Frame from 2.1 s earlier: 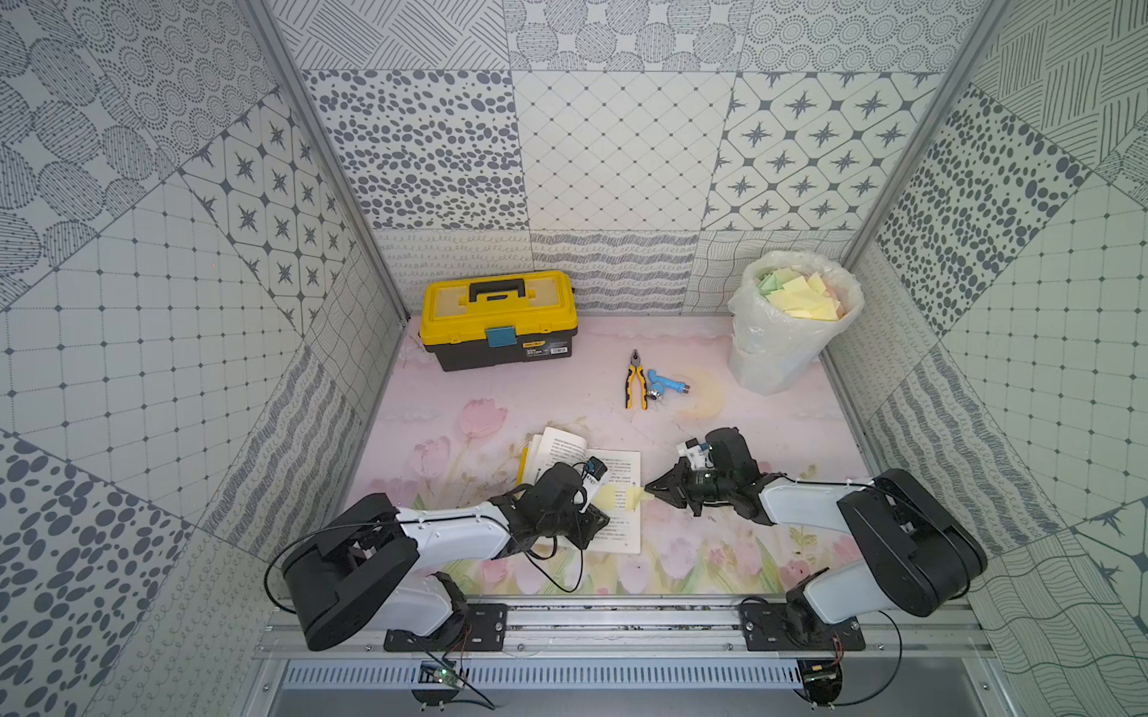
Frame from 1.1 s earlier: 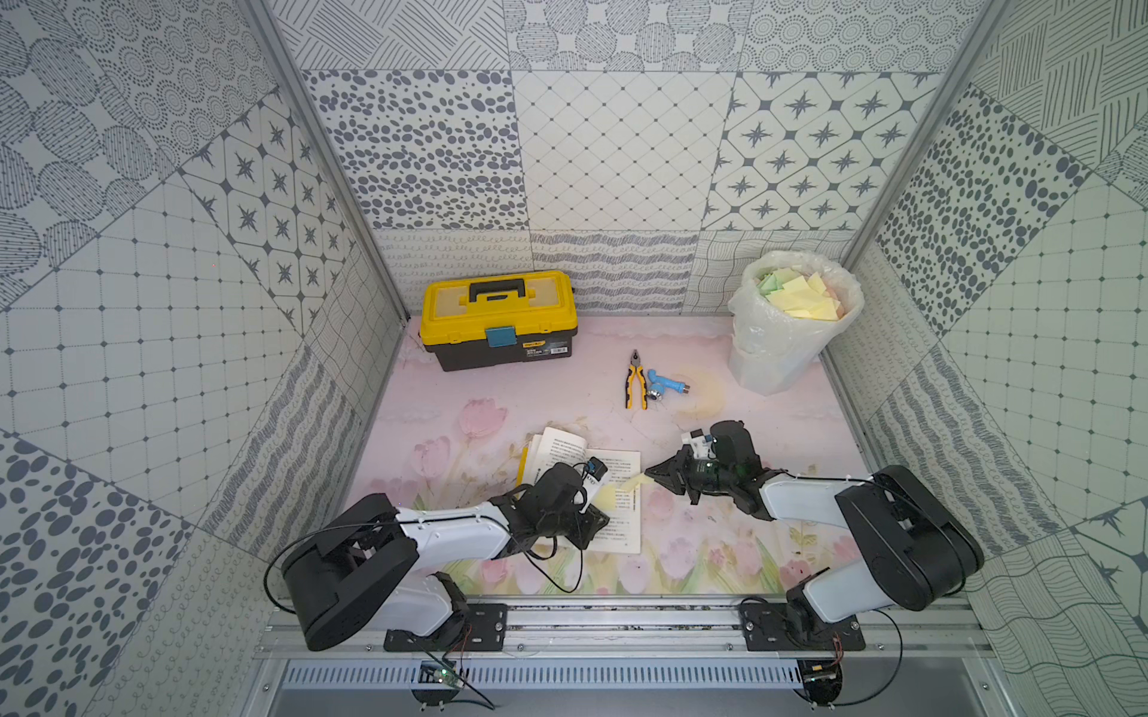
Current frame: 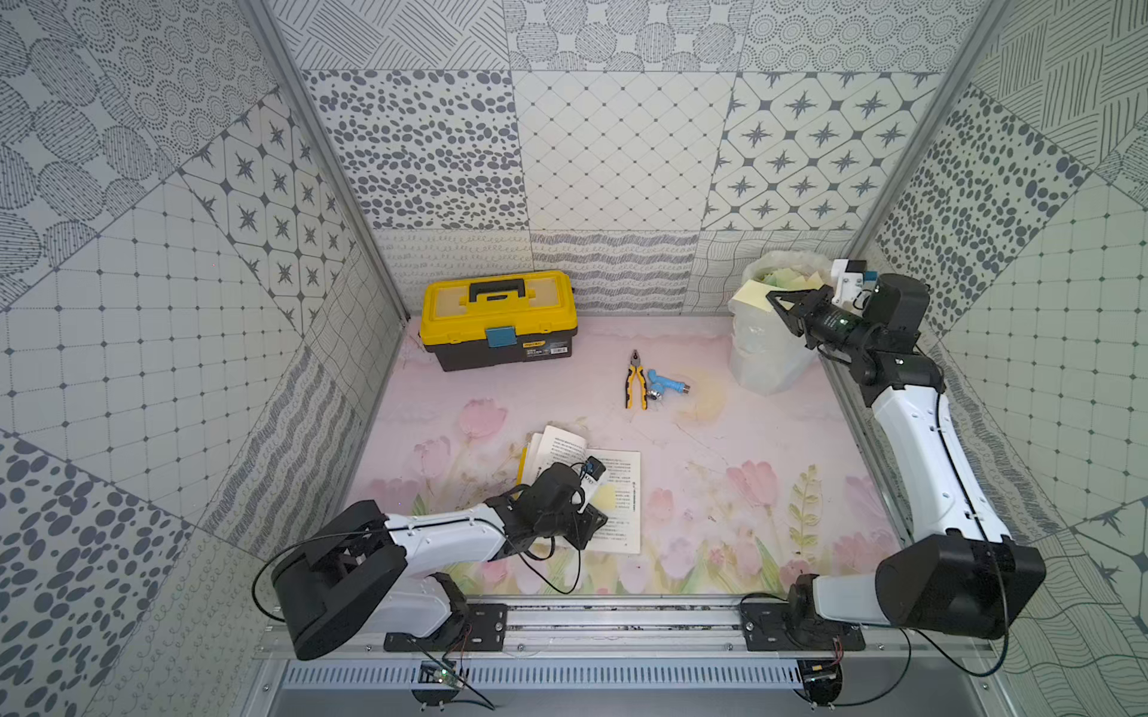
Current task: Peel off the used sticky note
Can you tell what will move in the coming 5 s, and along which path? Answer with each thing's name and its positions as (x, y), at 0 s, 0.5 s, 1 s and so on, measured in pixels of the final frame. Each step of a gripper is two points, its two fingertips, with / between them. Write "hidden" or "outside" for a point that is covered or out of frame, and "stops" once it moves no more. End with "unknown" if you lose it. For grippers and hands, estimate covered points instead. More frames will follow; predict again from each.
yellow sticky note: (755, 296) (805, 291) (806, 294) (816, 302) stops
robot's left gripper: (600, 516)/(606, 521) (597, 515)/(604, 520) (593, 513)/(601, 518) (586, 509)/(594, 515) (582, 510)/(590, 515) (580, 509)/(588, 514) (574, 511)/(582, 515) (574, 510)/(580, 513) (570, 518)/(574, 519) stops
robot's right gripper: (768, 295)/(768, 296) (816, 290)/(816, 291) (816, 282)/(824, 300) (830, 281)/(843, 306) (826, 276)/(839, 302) (821, 255)/(833, 281) (779, 272)/(797, 295) (671, 384)/(690, 397) (624, 457)/(644, 468) (594, 499)/(615, 509) (584, 503)/(604, 513)

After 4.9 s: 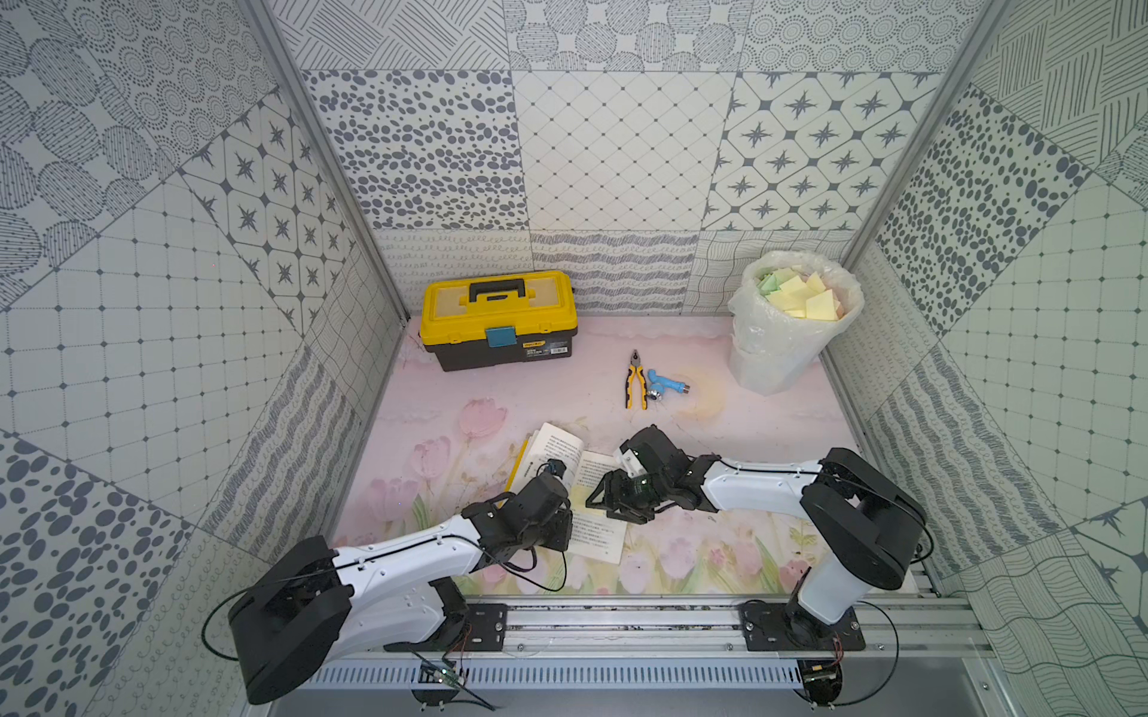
yellow sticky note: (585, 497) (585, 497) (585, 497) (598, 490) (605, 488) (607, 487) (614, 485) (619, 476) (657, 413) (720, 350) (787, 294)
open book: (569, 495) (569, 495) (569, 495) (594, 489) (606, 486) stops
robot's left gripper: (565, 522)/(570, 523) (564, 522)/(569, 523) (563, 522)/(569, 524) (563, 523)/(568, 524) (562, 522)/(567, 523) (573, 515)/(579, 518) (592, 517)/(598, 520) (600, 499)/(606, 502) (599, 488)/(605, 490) stops
robot's right gripper: (587, 504)/(607, 515) (581, 500)/(598, 509) (590, 503)/(591, 504) (596, 486)/(597, 486) (604, 478)/(605, 478) (607, 475)/(608, 475) (614, 473)/(615, 474) (621, 469)/(622, 470) (654, 424)/(654, 424) (757, 318)/(757, 319) (797, 286)/(798, 288)

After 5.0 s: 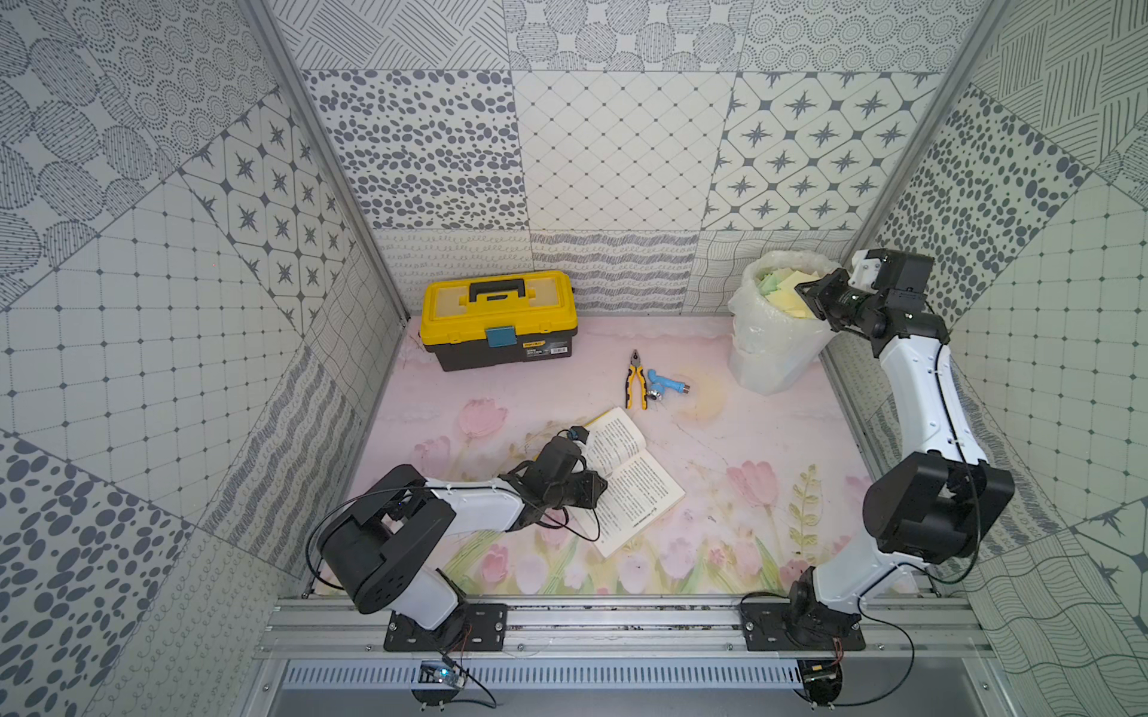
yellow sticky note: (787, 294) (805, 290) (832, 294) (849, 301) (830, 308) stops
robot's left gripper: (600, 485)/(606, 486) (598, 486)/(604, 487) (598, 482)/(604, 482) (598, 478)/(604, 479) (597, 476)/(604, 477) (597, 475)/(603, 476) (593, 466)/(613, 469) (582, 446)/(620, 454) (533, 430)/(577, 433) (463, 432)/(510, 425) (439, 439)/(483, 427)
robot's right gripper: (797, 286)/(798, 288) (808, 263)/(820, 282) (832, 260)/(855, 293) (847, 257)/(878, 290) (819, 263)/(848, 290) (815, 247)/(842, 274) (815, 265)/(844, 292) (777, 337)/(813, 351) (750, 402)/(794, 413) (756, 411)/(801, 421) (747, 410)/(791, 417)

